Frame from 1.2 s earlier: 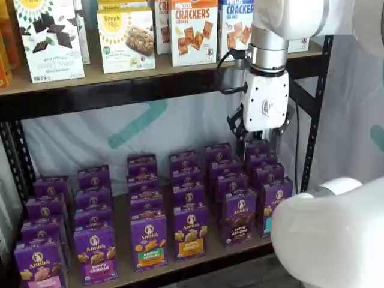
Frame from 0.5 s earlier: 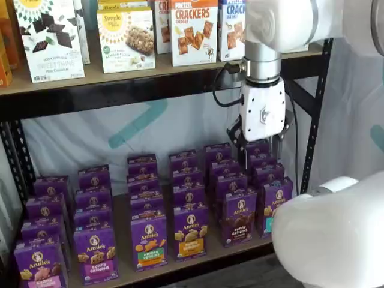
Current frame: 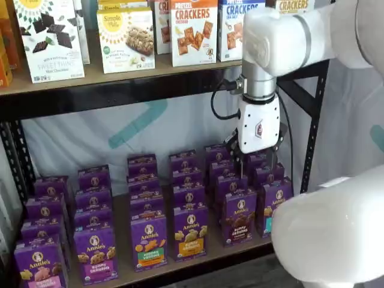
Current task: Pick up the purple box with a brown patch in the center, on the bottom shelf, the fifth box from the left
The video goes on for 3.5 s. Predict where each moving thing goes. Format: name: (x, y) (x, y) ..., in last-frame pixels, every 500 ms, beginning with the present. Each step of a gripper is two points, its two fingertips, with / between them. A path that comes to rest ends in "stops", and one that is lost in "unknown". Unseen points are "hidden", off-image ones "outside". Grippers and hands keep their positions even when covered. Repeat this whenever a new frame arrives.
white two-finger gripper: (241, 179)/(272, 170) (234, 189)/(265, 181) (232, 195)/(262, 187) (230, 201)/(259, 194) (229, 204)/(256, 198) (228, 205)/(254, 199) (227, 206)/(252, 200) (226, 207)/(251, 201)

